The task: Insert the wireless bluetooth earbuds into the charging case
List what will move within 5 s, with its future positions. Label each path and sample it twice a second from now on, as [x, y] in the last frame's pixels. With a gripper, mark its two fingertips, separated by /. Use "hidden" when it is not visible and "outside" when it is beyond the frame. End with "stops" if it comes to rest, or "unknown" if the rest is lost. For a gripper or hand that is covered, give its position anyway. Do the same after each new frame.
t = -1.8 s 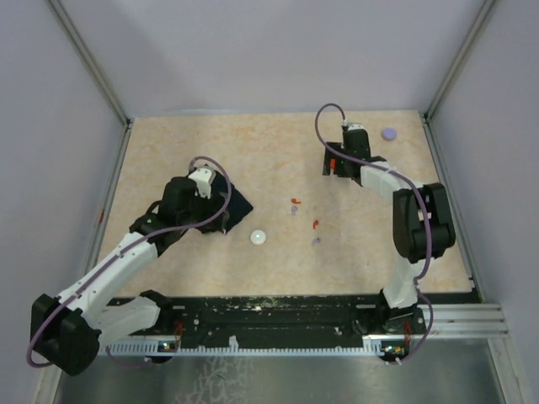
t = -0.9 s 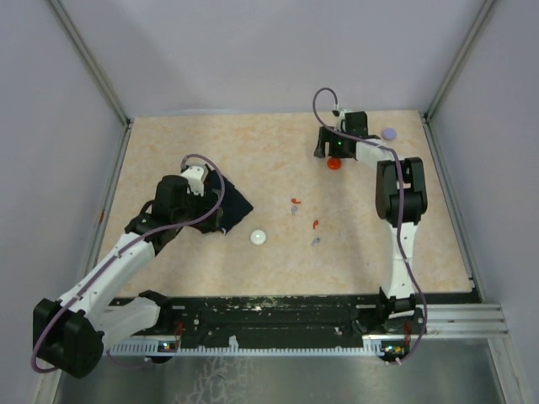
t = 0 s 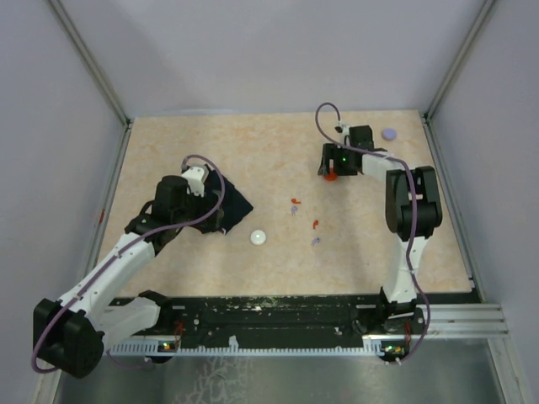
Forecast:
orange charging case: [331, 175] [331, 175] [331, 175] [329, 175] [324, 176] hidden [288, 179] [283, 181] [276, 184] [275, 189] [271, 196]
robot's left gripper: [195, 206]/[221, 212] [195, 206]/[222, 213] [196, 206]/[222, 213] [196, 206]/[223, 213] [202, 200]/[227, 208] [219, 201]/[240, 206] [253, 206]/[271, 212] [263, 198]/[280, 202] [268, 196]/[281, 201] [271, 192]/[281, 196] [271, 199]/[276, 201]
robot's right gripper: [319, 174]/[336, 174] [322, 179]/[339, 175] [322, 177]/[336, 172] [323, 177]/[335, 172] [318, 183]/[330, 179] [308, 166]/[322, 164] [287, 178]/[300, 177] [276, 184]/[288, 183] [270, 187]/[281, 187] [269, 189]/[280, 190] [267, 194]/[280, 195]

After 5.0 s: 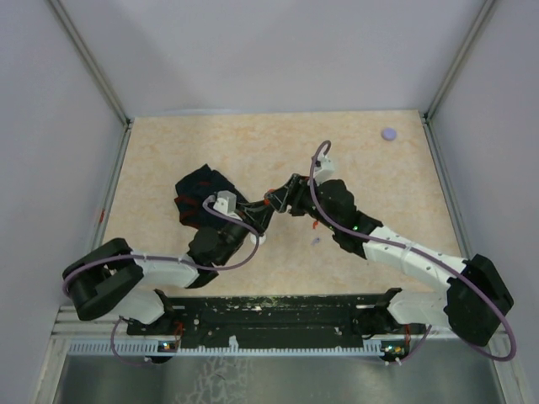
orange charging case: [270, 197] [257, 199] [258, 213] [260, 222] [262, 224] [263, 225] [265, 225] [265, 228] [263, 233] stops
robot's left gripper: [271, 199]/[275, 202] [257, 202]/[261, 205] [255, 213]/[257, 217] [260, 224]/[261, 229] [260, 225]/[261, 230] [261, 227]/[262, 232] [261, 223]/[263, 235] [263, 225]/[265, 237] [264, 232]/[265, 241] stops
robot's right gripper: [266, 194]/[280, 195] [268, 197]/[284, 190] [266, 216]/[276, 198] [266, 224]/[268, 208] [266, 230]/[265, 218] [266, 230]/[266, 225] [269, 226]/[269, 221] [269, 234]/[269, 229] [268, 235]/[268, 230] [269, 237]/[269, 232] [266, 238]/[266, 227]

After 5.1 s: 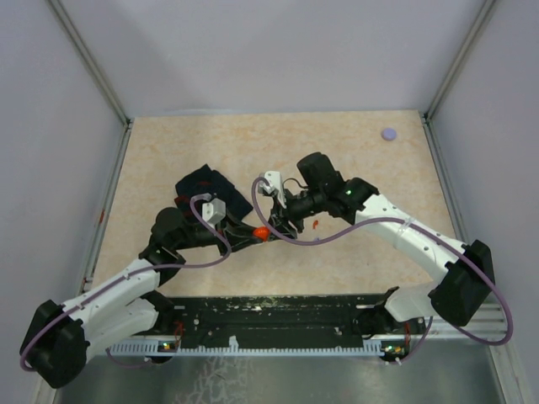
orange charging case: [262, 234] [265, 237] [260, 234] [247, 228] [246, 227] [245, 228] [246, 229] [246, 230] [247, 230] [246, 224] [247, 220]
robot's left gripper: [262, 235]/[262, 238] [264, 241]/[264, 245] [258, 237]/[259, 241] [247, 232]/[249, 235] [244, 230]/[247, 234] [245, 232]/[248, 236] [246, 233]/[248, 237] [246, 234]/[249, 238] [246, 234]/[249, 238] [246, 228]/[249, 232] [247, 222]/[250, 226]
robot's right gripper: [266, 238]/[266, 227] [265, 232]/[266, 221] [266, 229]/[269, 216] [280, 205]/[290, 196] [286, 202]/[295, 197] [287, 200]/[295, 196] [287, 198]/[295, 194] [290, 202]/[296, 199] [288, 201]/[292, 200] [273, 189]/[276, 188] [264, 194]/[266, 192]

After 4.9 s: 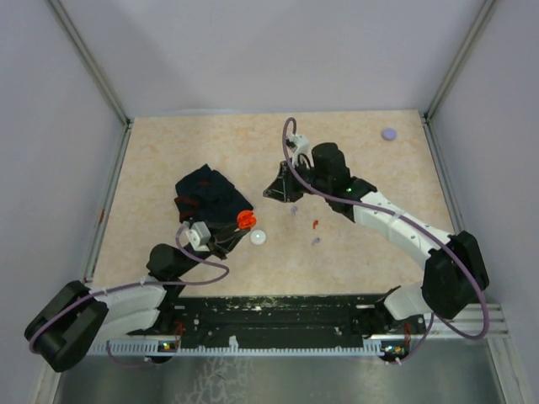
robot's left gripper: [247, 223]/[249, 227] [254, 223]/[257, 227] [258, 219]/[260, 223] [256, 217]/[258, 221] stops
robot's right gripper: [265, 193]/[267, 191] [259, 199]/[260, 198] [252, 208]/[253, 206] [249, 212]/[250, 210] [248, 214]/[248, 212] [247, 215]/[248, 213] [247, 215]/[248, 213] [249, 212]/[250, 210] [250, 216]/[251, 214] stops

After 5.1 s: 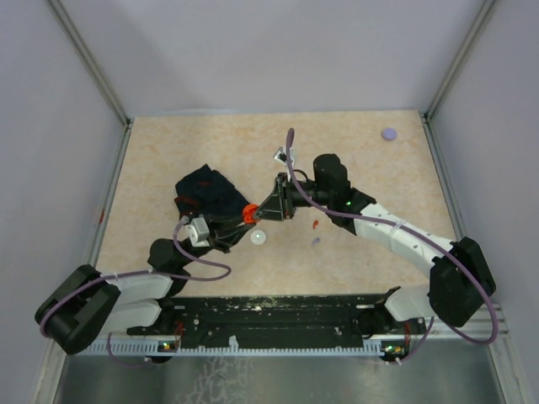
orange charging case: [251, 214] [255, 217] [258, 221] [258, 222] [256, 218] [256, 220] [252, 218] [248, 215] [245, 213] [242, 217] [241, 218]
orange earbud: [253, 216] [256, 219] [257, 222] [258, 222] [257, 220] [257, 222] [253, 220] [250, 217] [246, 216] [244, 219] [243, 221]
robot's left gripper: [253, 217]/[255, 221] [255, 219]/[258, 223] [258, 221]/[260, 226] [258, 222]/[260, 226] [257, 220]/[259, 224] [259, 223]/[261, 228] [261, 225]/[263, 230] [256, 224]/[258, 229] [244, 215]/[247, 219] [240, 219]/[243, 222] [240, 221]/[243, 224]
robot's right gripper: [253, 215]/[255, 213] [255, 216]/[258, 213] [254, 216]/[257, 212] [251, 215]/[255, 211] [260, 221]/[265, 216] [257, 222]/[262, 218] [251, 226]/[254, 222] [263, 219]/[267, 215] [304, 214]/[311, 212] [314, 220]/[320, 218] [313, 223]/[320, 221]

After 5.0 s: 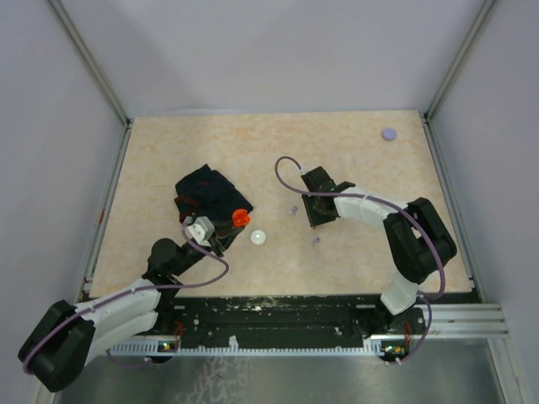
orange earbud: [316, 224] hidden [317, 223] [317, 223] [314, 222] [310, 221] hidden [267, 192] [253, 199] [247, 205] [246, 207]
robot's left gripper: [240, 221]/[243, 224] [240, 221]/[243, 225] [241, 222]/[244, 226] [241, 223]/[244, 226] [242, 224]/[245, 227] [242, 221]/[245, 225] [242, 216]/[245, 221] [244, 211]/[247, 216] stops
robot's right gripper: [313, 224]/[320, 222] [313, 223]/[320, 221] [311, 221]/[318, 219] [311, 222]/[317, 220] [312, 222]/[316, 220] [305, 214]/[309, 213] [289, 187]/[293, 185] [265, 193]/[268, 190] [252, 199]/[255, 195] [244, 207]/[246, 203] [243, 209]/[246, 205]

